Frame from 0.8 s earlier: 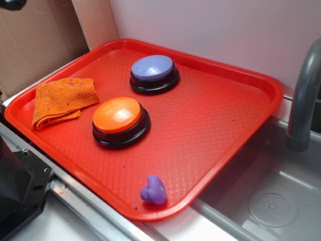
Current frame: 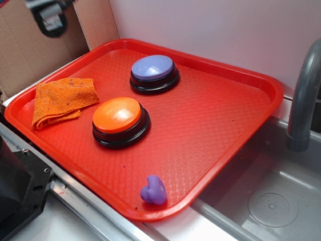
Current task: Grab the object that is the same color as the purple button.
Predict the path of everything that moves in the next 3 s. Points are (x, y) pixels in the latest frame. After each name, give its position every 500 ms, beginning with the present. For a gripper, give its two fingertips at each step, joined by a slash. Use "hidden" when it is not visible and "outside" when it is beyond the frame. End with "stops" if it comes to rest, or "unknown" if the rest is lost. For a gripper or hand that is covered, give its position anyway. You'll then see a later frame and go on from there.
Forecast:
purple rubber duck: (154, 191) (154, 191) (154, 191) (154, 191) (158, 189) (158, 180) (145, 113)
robot's right gripper: (44, 7)/(57, 28) (122, 48)/(108, 78) (163, 116)/(125, 143) (178, 173)/(131, 194) (183, 184)/(143, 203) (175, 187)/(149, 199) (151, 119)/(140, 133)

